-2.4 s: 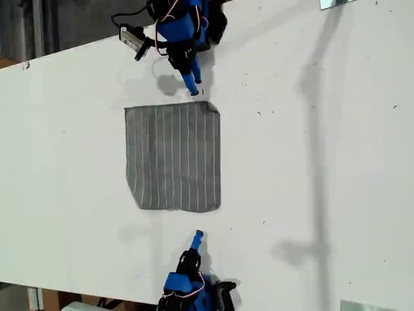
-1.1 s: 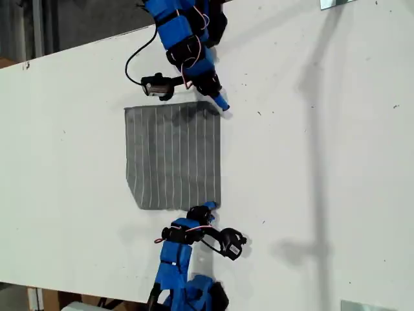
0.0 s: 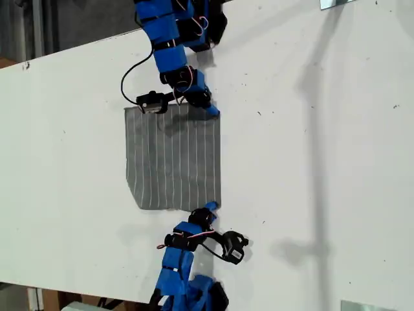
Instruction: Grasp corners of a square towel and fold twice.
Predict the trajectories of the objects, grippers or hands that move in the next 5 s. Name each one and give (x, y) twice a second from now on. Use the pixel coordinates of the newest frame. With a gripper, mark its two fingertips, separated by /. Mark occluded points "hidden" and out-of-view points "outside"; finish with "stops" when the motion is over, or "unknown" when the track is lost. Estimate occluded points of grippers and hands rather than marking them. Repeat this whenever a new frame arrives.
gray striped towel: (174, 157) (174, 157) (175, 156) (178, 155) (180, 154) (191, 156) (217, 159) (210, 160) (190, 161) (174, 163) (184, 163)
robot's left gripper: (213, 210)/(214, 203) (213, 209)/(213, 208) (215, 208)/(215, 208) (215, 205)/(217, 199) (214, 202)/(214, 201) (231, 203)/(231, 203) (261, 206)/(261, 206) (226, 198)/(226, 198) (173, 199)/(174, 199) (150, 207)/(150, 206) (176, 209)/(177, 209)
robot's right gripper: (209, 100)/(205, 85) (215, 110)/(214, 109) (214, 108)/(214, 108) (218, 109)/(218, 109) (223, 114)/(223, 114) (230, 111)/(230, 111) (266, 109)/(265, 108) (226, 118)/(226, 117) (166, 120)/(165, 120) (150, 115)/(150, 115) (171, 116)/(171, 116)

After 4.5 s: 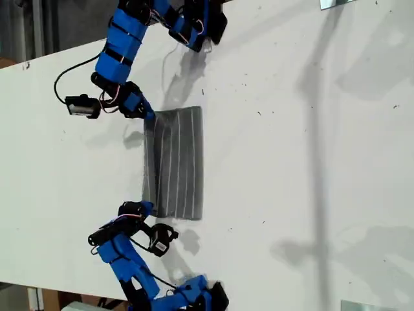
gray striped towel: (173, 163) (183, 163) (185, 165) (187, 166) (187, 166) (184, 153) (180, 140) (177, 143) (172, 158) (171, 163) (171, 163)
robot's left gripper: (149, 206)/(150, 206) (175, 208)/(175, 208) (183, 212)/(183, 212) (178, 214)/(181, 207) (166, 236)/(167, 230) (178, 250)/(178, 244) (190, 247)/(189, 242) (191, 244)/(190, 240) (192, 244)/(191, 240) (191, 244)/(190, 239) (197, 240)/(196, 235)
robot's right gripper: (150, 115)/(150, 115) (169, 117)/(168, 116) (186, 105)/(186, 105) (181, 104)/(177, 88) (180, 103)/(175, 84) (185, 87)/(185, 86) (183, 86)/(183, 86) (160, 134)/(160, 133) (163, 166)/(162, 166) (155, 171)/(151, 153) (193, 115)/(190, 93)

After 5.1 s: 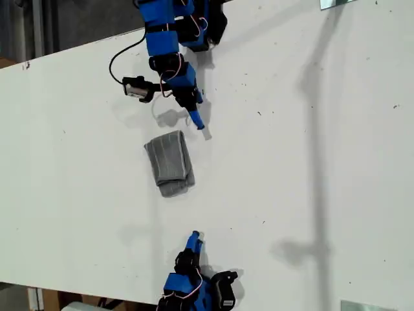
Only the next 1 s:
robot's right gripper: (199, 106)/(198, 84) (186, 87)/(193, 71) (185, 83)/(192, 70)

